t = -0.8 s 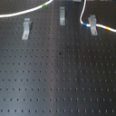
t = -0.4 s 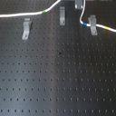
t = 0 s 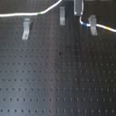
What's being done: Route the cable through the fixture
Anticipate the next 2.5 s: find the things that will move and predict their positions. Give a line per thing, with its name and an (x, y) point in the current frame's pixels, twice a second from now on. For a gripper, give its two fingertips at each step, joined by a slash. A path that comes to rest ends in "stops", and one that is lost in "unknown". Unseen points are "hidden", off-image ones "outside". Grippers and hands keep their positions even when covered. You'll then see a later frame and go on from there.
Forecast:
white cable with colored bands: (56, 4) (58, 4) (60, 2) (60, 3) (59, 5) (59, 7)
robot gripper: outside (70, 2)/(70, 1) (62, 3)/(63, 1) (56, 4)/(57, 3) (55, 6)/(56, 5) (55, 8)/(56, 7)

